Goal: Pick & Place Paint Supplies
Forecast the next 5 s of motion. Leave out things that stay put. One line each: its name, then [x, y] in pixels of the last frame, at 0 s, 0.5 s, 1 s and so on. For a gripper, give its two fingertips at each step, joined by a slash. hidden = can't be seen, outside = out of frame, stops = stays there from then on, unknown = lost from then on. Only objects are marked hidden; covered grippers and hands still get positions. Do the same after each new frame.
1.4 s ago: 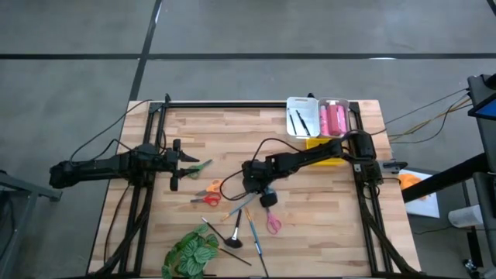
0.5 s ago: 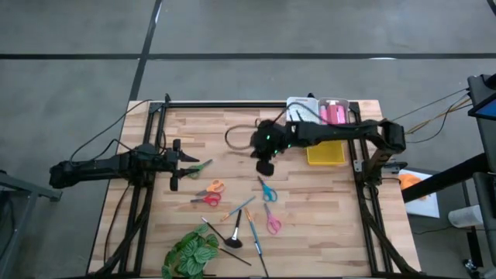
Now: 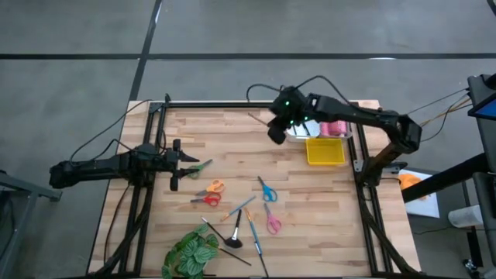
thin black paintbrush: [263, 122] [275, 121] [288, 120] [298, 120] stops
robot's right gripper: [268, 126]/[268, 126] [284, 112]/[284, 111] [302, 115]/[302, 115] [301, 123]/[301, 123] [301, 129]/[301, 129] [299, 129]/[303, 129] [294, 118]/[298, 117] [275, 118]/[277, 114] [264, 154]/[263, 149] [260, 187]/[258, 182] [251, 201]/[249, 196]

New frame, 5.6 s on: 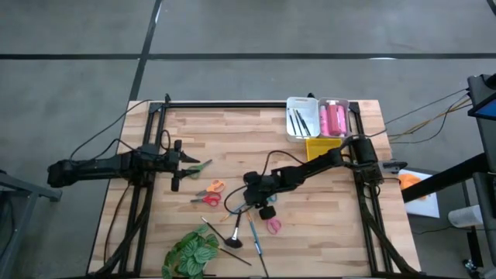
small blue paintbrush: [239, 208] [238, 208] [238, 208] [237, 202] [239, 181] [258, 146] [284, 123] [298, 122] stops
robot's right gripper: [247, 205]/[246, 200] [250, 204]/[249, 202] [250, 204]/[250, 203] [249, 199]/[249, 199] [248, 180]/[248, 180] [262, 145]/[262, 144] [285, 117]/[285, 117] [305, 119]/[305, 119] [305, 128]/[306, 128] [303, 128]/[307, 128] [301, 122]/[305, 122]

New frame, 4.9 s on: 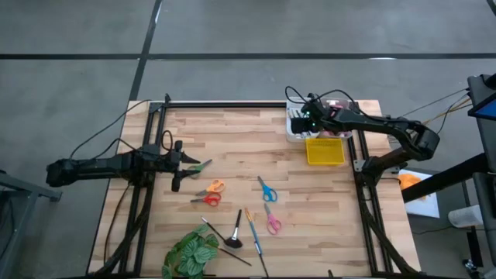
robot's right gripper: [302, 125]/[306, 125] [288, 115]/[291, 113] [277, 137]/[279, 134] [266, 165]/[269, 163] [250, 200]/[254, 198] [244, 213]/[247, 210] [247, 218]/[250, 215] [248, 219]/[251, 217] stops

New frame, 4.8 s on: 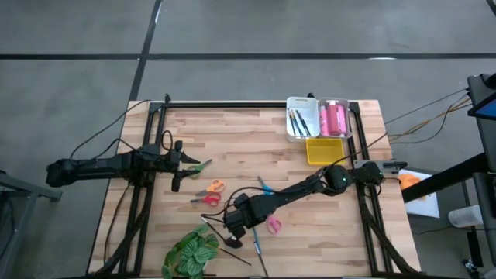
large blue paintbrush: [253, 231] [256, 227] [259, 223] [266, 205] [277, 168] [288, 130] [300, 117] [301, 117] [300, 120] stops
robot's right gripper: [250, 220]/[253, 218] [250, 220]/[251, 219] [252, 218]/[253, 217] [253, 202]/[254, 201] [256, 162]/[257, 161] [278, 123]/[278, 122] [297, 105]/[298, 105] [297, 105]/[298, 105] [296, 111]/[297, 111] stops

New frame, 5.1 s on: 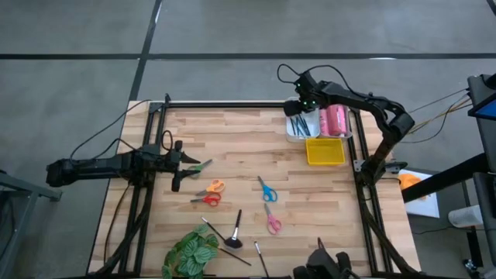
robot's right gripper: [294, 110]/[298, 109] [288, 110]/[292, 108] [285, 145]/[288, 142] [270, 181]/[274, 179] [258, 220]/[263, 217] [251, 240]/[256, 237] [256, 253]/[261, 250] [259, 252]/[264, 248] [265, 249]/[268, 247] stops

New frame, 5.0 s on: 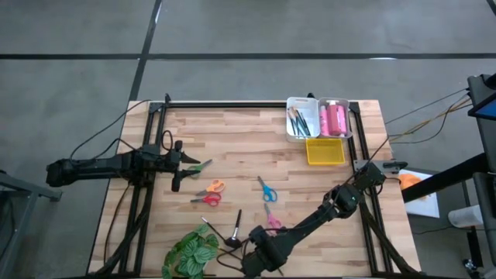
black paintbrush with silver ferrule: [270, 258] [269, 255] [264, 233] [259, 191] [261, 143] [273, 118] [289, 107] [299, 114] [301, 119] stops
robot's right gripper: [265, 249]/[266, 249] [263, 246]/[264, 246] [260, 217]/[261, 217] [258, 173]/[259, 172] [264, 132]/[264, 132] [267, 103]/[268, 103] [282, 97]/[282, 97] [296, 108]/[297, 108] [297, 115]/[298, 115] [296, 116]/[301, 115] [286, 108]/[291, 106]

